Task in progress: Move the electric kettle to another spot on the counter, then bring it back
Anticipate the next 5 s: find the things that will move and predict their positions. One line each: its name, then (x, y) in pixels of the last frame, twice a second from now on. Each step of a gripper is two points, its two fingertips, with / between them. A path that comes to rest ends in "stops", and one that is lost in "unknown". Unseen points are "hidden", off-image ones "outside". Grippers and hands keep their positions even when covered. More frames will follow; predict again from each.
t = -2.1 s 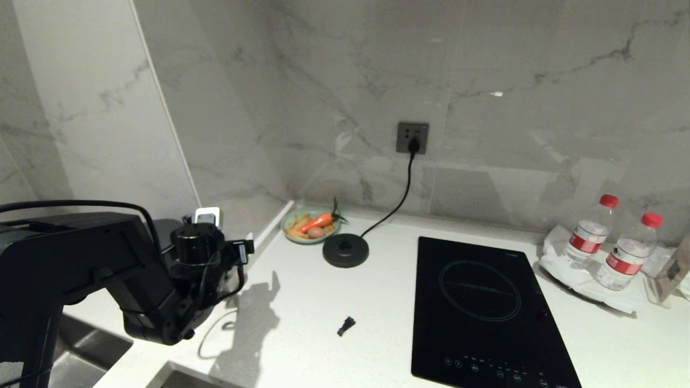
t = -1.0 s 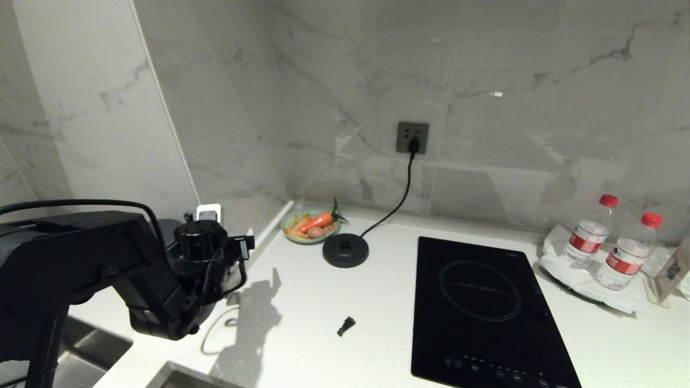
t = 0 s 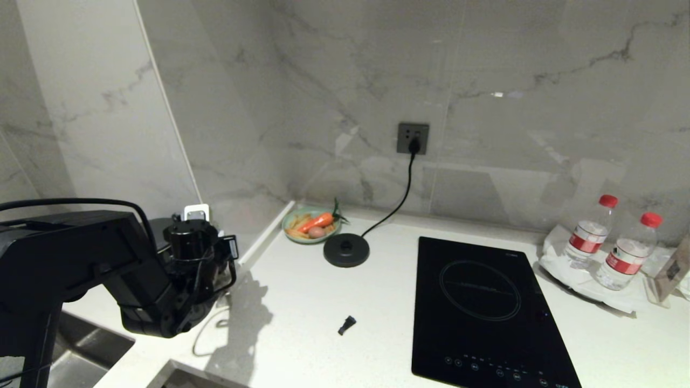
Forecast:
dark gray electric kettle: (184, 267) (190, 274) (197, 282) (205, 290) (213, 299) (221, 303) (224, 304) (226, 303) (228, 300) (232, 296) (232, 295)
robot's left gripper: (215, 232)/(224, 231) (214, 240)/(224, 239) (218, 259)/(228, 258) (236, 257)/(247, 258) (255, 267)/(267, 268) (263, 264)/(281, 265) (255, 264)/(294, 267) (260, 259)/(306, 261) (263, 258)/(303, 260) (277, 258)/(288, 258) (274, 256)/(286, 256)

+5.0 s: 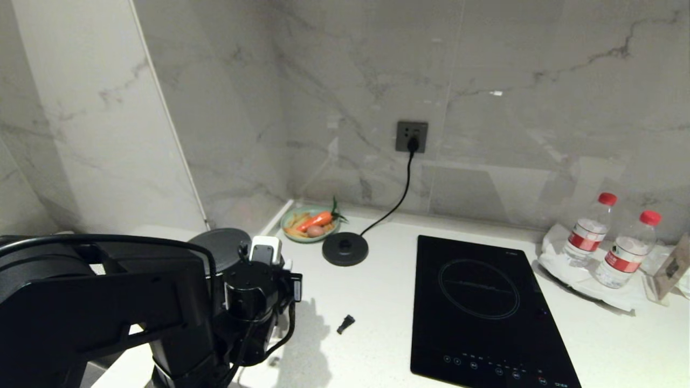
dark gray electric kettle: (232, 295) (229, 272) (247, 260) (266, 260) (278, 263) (274, 261) (270, 257) (266, 253) (266, 245) (270, 233) (285, 226)
robot's left gripper: (274, 256)/(286, 256) (281, 234)/(293, 235) (305, 229)/(318, 231) (325, 236)/(339, 239) (339, 241)/(354, 245) (331, 238)/(345, 242) (327, 235)/(342, 239) (324, 226)/(339, 229) (325, 221)/(340, 224) (332, 206)/(347, 208) (353, 176)/(367, 177)

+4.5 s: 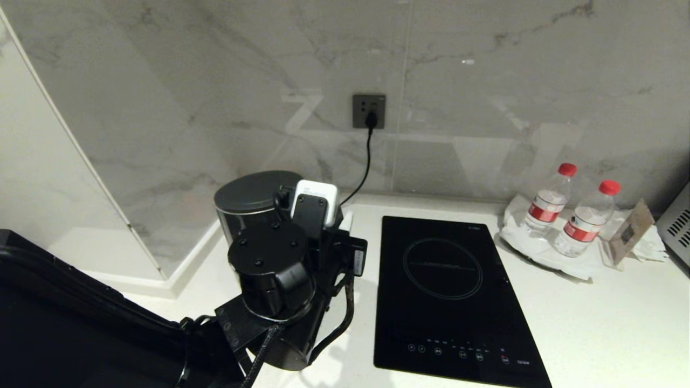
dark gray electric kettle: (270, 234) (284, 227) (298, 219) (308, 212) (310, 206) (309, 206) (305, 211) (302, 215) stops
robot's left gripper: (331, 208)/(346, 210) (351, 176)/(366, 177) (362, 191)/(375, 192) (362, 186)/(375, 188) (365, 173)/(377, 174) (354, 171)/(365, 171) (347, 180)/(357, 180) (340, 190)/(350, 191) (343, 192)/(353, 192) (338, 189)/(358, 190) (332, 189)/(367, 190)

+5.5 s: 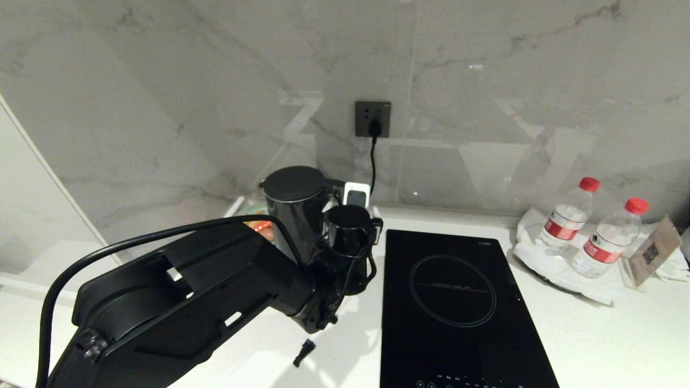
robot's left gripper: (331, 201)/(374, 205) (324, 208)/(372, 214) (309, 206)/(364, 212) (301, 205)/(360, 211) (307, 214)/(342, 219) (305, 222)/(307, 222) (314, 242)/(316, 243) (332, 230)/(335, 231) (340, 223)/(343, 224) (368, 224)/(370, 224) (374, 234)/(376, 235)

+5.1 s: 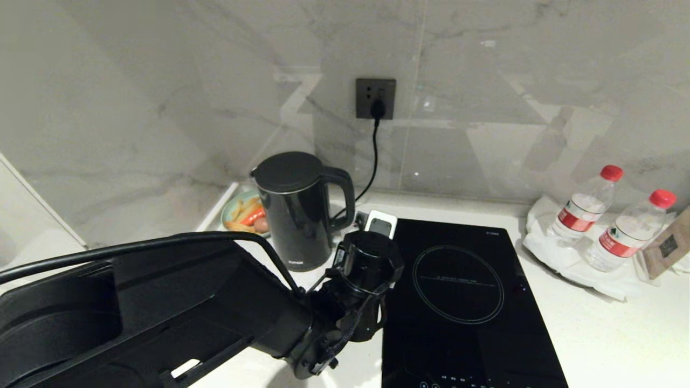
robot's left gripper: (373, 239)/(375, 239) (356, 238)/(380, 245) (351, 240)/(387, 249) (347, 239)/(387, 247) (346, 237)/(388, 244) (341, 236)/(383, 242) (338, 238)/(379, 244) (346, 240)/(388, 247) (344, 243)/(388, 250) (345, 248)/(387, 256) (345, 244)/(386, 251)

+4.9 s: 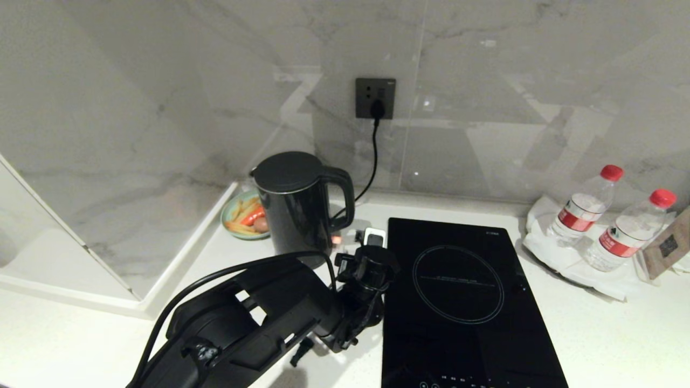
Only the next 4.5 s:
robot's left gripper: (345, 245)/(386, 251) (344, 243)/(385, 248) (344, 240)/(385, 245) (342, 249)/(383, 256) (336, 249)/(383, 257) (338, 224)/(392, 230) (344, 207)/(397, 210) (348, 201)/(398, 204) (339, 198)/(387, 200) (335, 187)/(383, 189)

